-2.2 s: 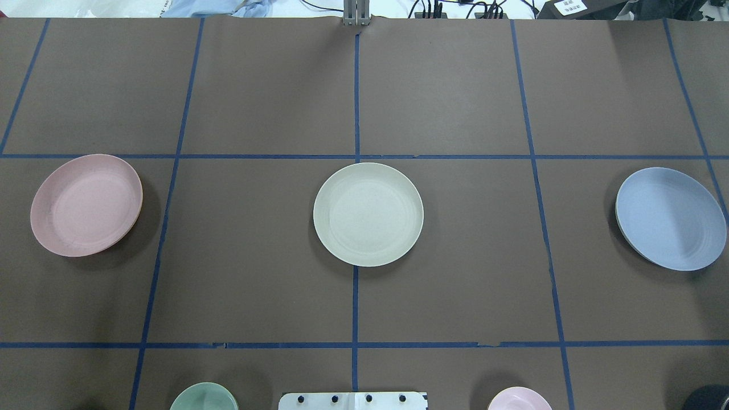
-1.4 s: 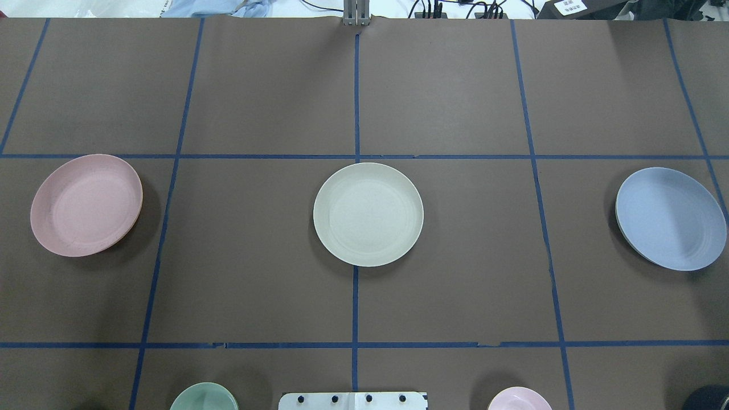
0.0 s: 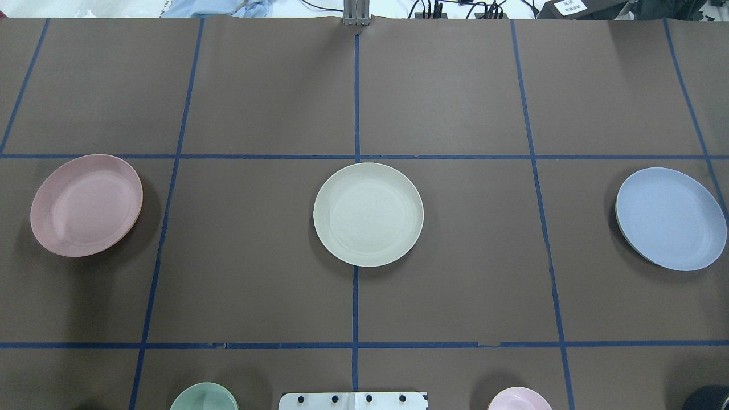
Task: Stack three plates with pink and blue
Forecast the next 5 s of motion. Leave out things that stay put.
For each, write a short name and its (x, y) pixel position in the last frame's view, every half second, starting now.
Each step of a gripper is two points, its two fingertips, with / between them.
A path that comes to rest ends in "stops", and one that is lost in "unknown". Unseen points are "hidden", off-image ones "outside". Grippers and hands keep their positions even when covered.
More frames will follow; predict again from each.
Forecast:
pink plate: (87, 205) (87, 205) (89, 215) (99, 213) (113, 195) (127, 176) (153, 160) (179, 146) (179, 146) (190, 146) (245, 150)
blue plate: (671, 219) (671, 219) (671, 219) (671, 219) (671, 219) (671, 219) (668, 222) (664, 227) (664, 227) (662, 224) (657, 212)
robot's left gripper: outside (17, 217)/(47, 215) (44, 224)/(52, 223) (48, 225)/(51, 225) (45, 224)/(47, 223) (70, 192)/(71, 192) (119, 165)/(121, 164) (129, 162)/(131, 160) (130, 162)/(132, 160) (139, 162)/(141, 160) (192, 168)/(194, 166)
robot's right gripper: outside outside outside outside outside (713, 185)/outside (660, 199)/(697, 198) (662, 211)/(697, 209) (675, 213)/(709, 212) (689, 212)/(703, 212) (700, 209)/(703, 209)

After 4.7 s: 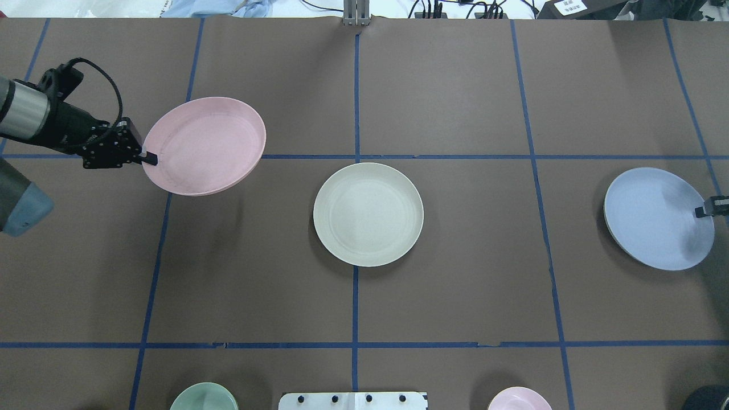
pink plate: (204, 146) (266, 152) (332, 169) (360, 192) (367, 207) (369, 212) (370, 214) (370, 214) (370, 214) (370, 214) hidden
blue plate: (660, 219) (656, 208) (658, 190) (647, 168) (635, 157) (588, 143) (509, 147) (425, 177) (378, 206) (367, 210) (368, 212)
robot's left gripper: (157, 163)/(158, 161) (216, 172)/(218, 170) (284, 191)/(286, 189) (311, 212)/(313, 211) (314, 225)/(322, 220) (270, 213)/(299, 194) (195, 178)/(231, 166) (114, 152)/(153, 153) (98, 145)/(138, 148) (97, 145)/(137, 149) (91, 142)/(132, 145)
robot's right gripper: (695, 213)/(702, 213) (702, 205)/(705, 205) (705, 187)/(706, 187) (694, 170)/(696, 171) (689, 162)/(690, 163) (652, 143)/(654, 143) (561, 152)/(563, 153) (477, 181)/(479, 182) (432, 209)/(434, 209) (418, 210)/(421, 211) (425, 191)/(455, 199)

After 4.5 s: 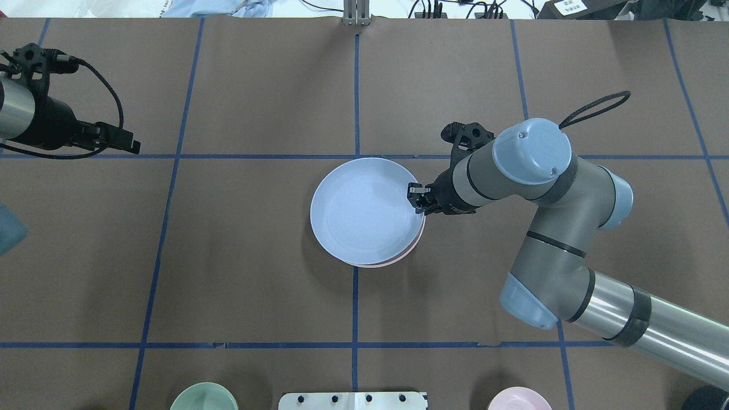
robot's left gripper: (96, 145)/(137, 149) (90, 141)/(131, 144) (25, 115)/(70, 125) outside outside outside outside outside outside stops
robot's right gripper: (418, 209)/(422, 210) (427, 190)/(458, 197) (513, 156)/(556, 157) (670, 147)/(714, 128) outside outside outside outside outside outside outside

